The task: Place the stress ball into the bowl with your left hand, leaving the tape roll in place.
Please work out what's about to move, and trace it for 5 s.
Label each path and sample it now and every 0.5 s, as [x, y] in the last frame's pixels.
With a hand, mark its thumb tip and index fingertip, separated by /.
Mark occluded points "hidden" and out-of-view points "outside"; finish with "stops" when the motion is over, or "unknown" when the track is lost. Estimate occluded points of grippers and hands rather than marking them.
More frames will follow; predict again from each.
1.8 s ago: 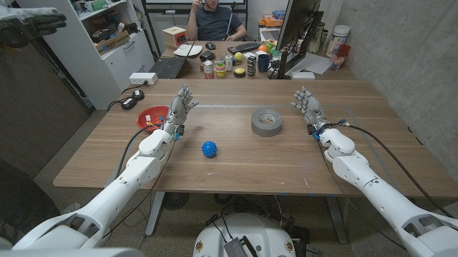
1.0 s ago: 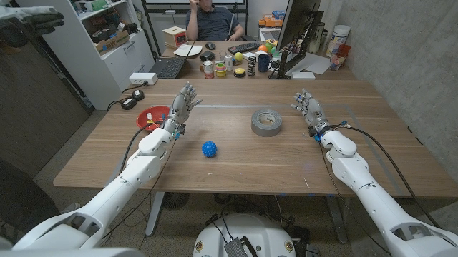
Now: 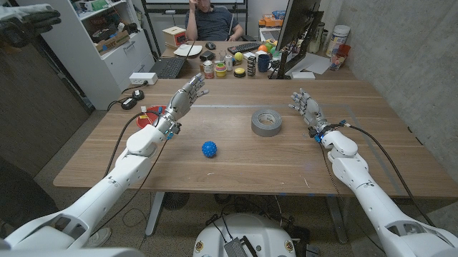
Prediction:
left robot hand: [208, 91]/[201, 74] [213, 91]/[209, 72] [208, 98]/[216, 74] [213, 109]/[222, 81] [218, 120]/[228, 88] [222, 131]/[234, 95] [222, 138]/[237, 104] [222, 146]/[239, 113] [220, 152]/[240, 122] [218, 157]/[239, 130] [217, 162]/[238, 137]
gloved human hand: [51, 6]/[60, 14] [53, 9]/[62, 16] [54, 10]/[63, 17] [55, 11]/[64, 18] [56, 11]/[66, 18] [57, 11]/[66, 19] [57, 12]/[66, 19] [57, 12]/[65, 19] [57, 13]/[66, 20] [58, 14]/[67, 21] [60, 15]/[69, 22]

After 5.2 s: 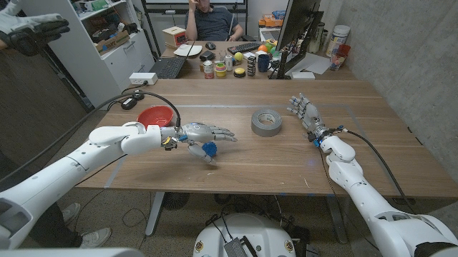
blue spiky stress ball: [209, 149] [209, 149] [209, 149] [209, 149] [207, 148] [206, 143] [204, 137] [203, 131] [194, 125] [185, 119] [175, 113]
left robot hand: [216, 164]/[237, 140] [212, 166]/[233, 145] [209, 166]/[229, 148] [208, 159]/[226, 152] [209, 156]/[221, 153] [208, 150]/[219, 147] [208, 144]/[217, 141] [208, 138]/[215, 134] [199, 132]/[206, 128] [191, 126]/[197, 122] [182, 119]/[187, 115]

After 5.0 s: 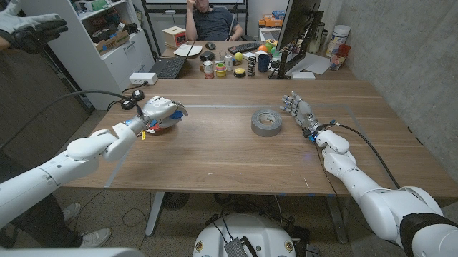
blue spiky stress ball: [175, 113] [167, 109] [159, 106] [154, 106] [153, 112] [155, 117] [158, 119] [159, 120] [160, 121] stops
left robot hand: [182, 119]/[187, 115] [174, 116]/[179, 111] [165, 114]/[170, 108] [158, 114]/[162, 106] [157, 120]/[161, 114] [159, 125]/[165, 118] [163, 126]/[169, 119] [164, 127]/[171, 119] [165, 130]/[173, 119] [166, 130]/[176, 115] [170, 127]/[177, 109]

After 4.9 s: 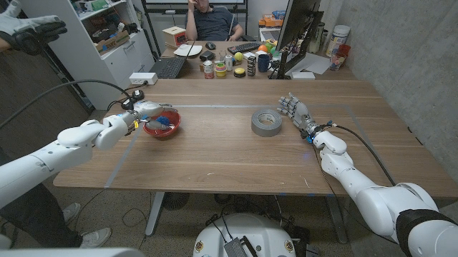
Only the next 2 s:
left robot hand: [170, 128]/[177, 110] [172, 125]/[176, 105] [170, 119]/[176, 99] [170, 114]/[175, 92] [170, 109]/[175, 84]

